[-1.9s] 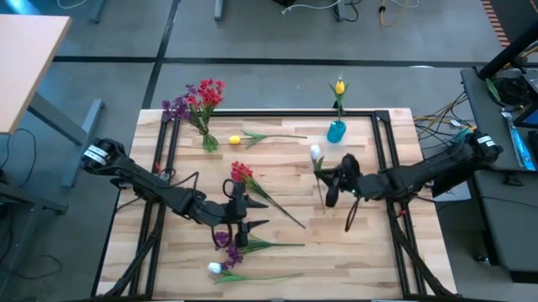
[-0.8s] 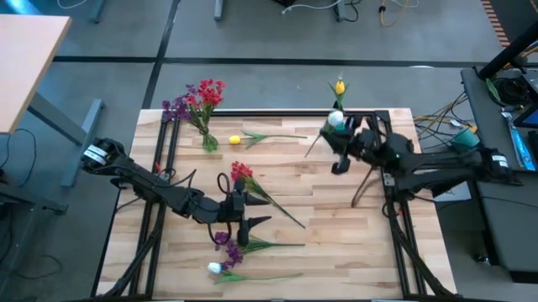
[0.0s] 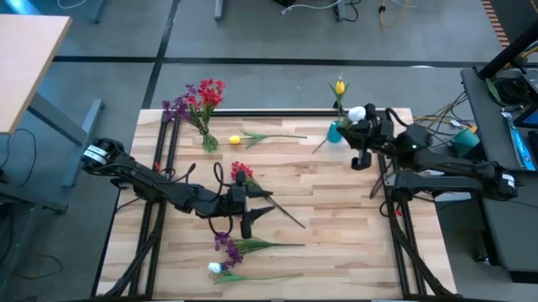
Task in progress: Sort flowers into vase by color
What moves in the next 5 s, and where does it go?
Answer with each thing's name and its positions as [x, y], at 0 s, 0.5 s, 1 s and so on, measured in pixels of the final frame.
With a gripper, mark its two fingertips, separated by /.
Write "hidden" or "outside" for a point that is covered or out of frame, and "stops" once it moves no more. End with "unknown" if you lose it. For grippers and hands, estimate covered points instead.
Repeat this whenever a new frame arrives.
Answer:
white tulip: [347, 123] [382, 113] [361, 94] [356, 89] [353, 87] [350, 89] [349, 91] [345, 92] stops
robot's left gripper: [273, 194]/[275, 207] [268, 184]/[272, 197] [258, 173]/[262, 186] [254, 171]/[258, 183] [254, 171]/[258, 184] [254, 172]/[258, 184] [254, 172]/[258, 184] [254, 172]/[258, 184] [254, 172]/[258, 184] [253, 174]/[257, 185] [245, 195]/[248, 205]
robot's right gripper: [339, 126]/[339, 126] [363, 113]/[363, 113] [353, 93]/[353, 93] [350, 84]/[350, 84] [349, 85]/[349, 85] [347, 86]/[347, 86] [345, 91]/[346, 90] [342, 99]/[354, 94] [346, 111]/[363, 105] [349, 131]/[365, 126] [336, 167]/[348, 159]

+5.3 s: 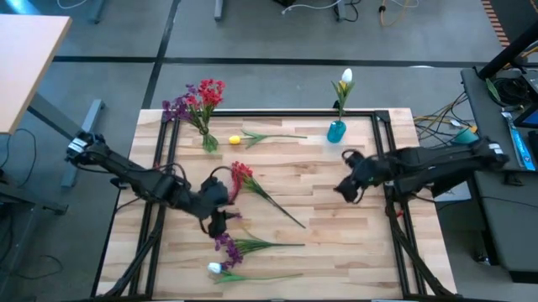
red flower bunch: [253, 185] [253, 185] [253, 185] [253, 185] [257, 183] [261, 181] [264, 179] [261, 177] [260, 177] [259, 178] [237, 153]
robot's left gripper: [233, 205]/[235, 215] [216, 220]/[217, 231] [218, 211]/[219, 223] [225, 213]/[226, 226] [229, 211]/[228, 224] [230, 209]/[228, 222] [252, 190]/[255, 209] [271, 179]/[274, 200] [274, 178]/[276, 189] [274, 183]/[274, 183] [245, 149]/[245, 149]
robot's right gripper: [334, 191]/[344, 181] [309, 213]/[318, 201] [275, 205]/[283, 192] [261, 201]/[268, 188] [268, 190]/[269, 189] [274, 176]/[274, 175] [272, 187]/[272, 187] [269, 188]/[269, 188] [269, 187]/[269, 183] [269, 189]/[268, 179] [271, 186]/[271, 174]

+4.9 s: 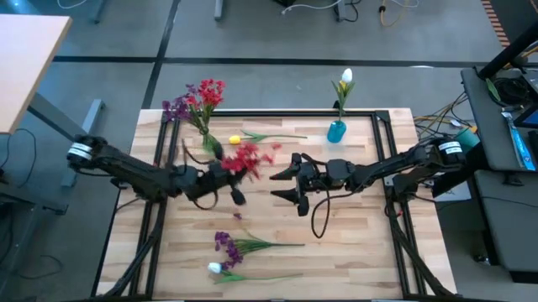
red flower bunch: [246, 161] [198, 120] [174, 92] [186, 91] [192, 91] [192, 94] [199, 105] [198, 109] [199, 112] stops
robot's left gripper: [257, 161]/[257, 162] [194, 106]/[195, 106] [183, 89]/[183, 90] [193, 89]/[194, 89] [199, 91]/[199, 91] [197, 94]/[198, 94] [193, 97]/[203, 100] [185, 104]/[200, 111] [178, 116]/[195, 125] [171, 126]/[187, 135] [185, 134]/[197, 146]
robot's right gripper: [271, 189]/[270, 177] [270, 177]/[271, 165] [272, 153]/[275, 142] [272, 154]/[275, 143] [272, 156]/[275, 146] stops

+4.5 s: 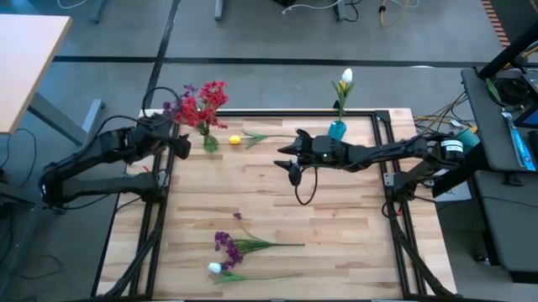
robot's left gripper: [171, 126]/[187, 135] [185, 134]/[197, 146] [191, 124]/[206, 135] [190, 121]/[199, 126] [195, 125]/[195, 125] [195, 126]/[195, 127] [191, 124]/[197, 127] [187, 139]/[196, 145] [202, 162]/[207, 170] [210, 176]/[214, 187] [215, 176]/[219, 187]
robot's right gripper: [274, 161]/[277, 151] [273, 161]/[276, 150] [273, 161]/[276, 150] [273, 161]/[276, 150] [273, 161]/[276, 150] [273, 161]/[276, 150] [273, 161]/[276, 150] [276, 148]/[281, 138] [266, 143]/[269, 130] [266, 141]/[268, 132] [267, 139]/[268, 137]

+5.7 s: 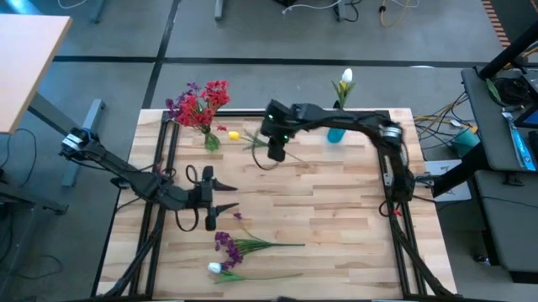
yellow tulip: [256, 142] [265, 147] [273, 152] [279, 157] [278, 160] [285, 160] [290, 147] [325, 116] [353, 94] [353, 91] [347, 92]
robot's left gripper: [238, 190]/[239, 203] [251, 186]/[250, 196] [285, 176]/[283, 189] [295, 176]/[294, 180] [286, 173]/[286, 173] [285, 173]/[285, 173] [279, 169]/[280, 176] [256, 164]/[256, 178] [242, 162]/[242, 175] [239, 155]/[241, 168] [239, 155]/[241, 168]
robot's right gripper: [269, 144]/[269, 144] [280, 151]/[280, 151] [283, 169]/[283, 169] [282, 164]/[282, 164] [280, 169]/[281, 159] [269, 167]/[270, 156] [273, 159]/[273, 159] [316, 119]/[316, 119] [351, 96]/[351, 96] [351, 92]/[351, 92] [346, 94]/[346, 94]

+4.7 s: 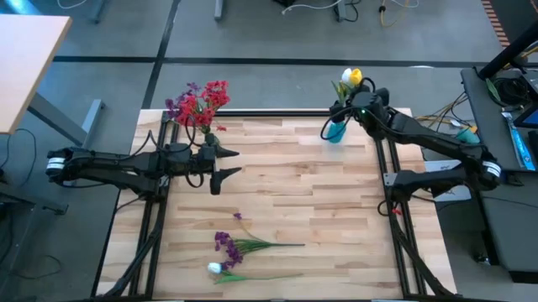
yellow tulip: [351, 91] [344, 93] [345, 97] [334, 106] [327, 114] stops
purple flower bunch: [245, 245] [245, 245] [245, 245] [245, 245] [245, 245] [245, 245] [245, 245] [245, 244] [258, 233] [274, 200] [278, 160]
robot's left gripper: [239, 155]/[241, 168] [239, 155]/[241, 168] [238, 156]/[240, 169] [234, 165]/[236, 176] [231, 195]/[230, 207] [226, 221]/[223, 233] [230, 224]/[228, 237] [230, 211]/[229, 225] [229, 206]/[229, 221] [227, 199]/[228, 214] [249, 166]/[249, 179]
robot's right gripper: [349, 93]/[349, 93] [344, 95]/[345, 95] [346, 97]/[358, 93] [354, 118]/[371, 115] [340, 178]/[354, 172] [313, 236]/[320, 221] [274, 249]/[275, 235] [266, 246]/[266, 237] [276, 236]/[276, 236] [288, 206]/[288, 206] [279, 170]/[279, 170]

